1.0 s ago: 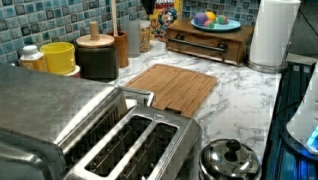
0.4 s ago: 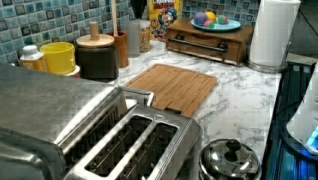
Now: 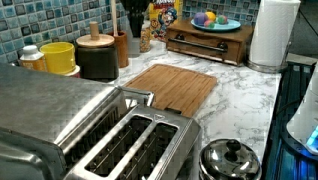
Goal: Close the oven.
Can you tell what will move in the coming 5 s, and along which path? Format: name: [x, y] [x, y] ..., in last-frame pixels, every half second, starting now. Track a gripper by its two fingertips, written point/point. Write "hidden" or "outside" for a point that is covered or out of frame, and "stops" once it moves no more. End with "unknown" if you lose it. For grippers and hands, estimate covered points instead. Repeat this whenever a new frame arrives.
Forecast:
black robot gripper: [136, 37]/[137, 31] [128, 58]/[130, 50] [122, 72]/[125, 63] [117, 72]/[120, 62] [119, 81]/[122, 71] [115, 86]/[119, 76] [113, 90]/[116, 80] [112, 95]/[115, 84] [110, 98]/[114, 87] [109, 99]/[113, 88] [112, 96]/[115, 86]

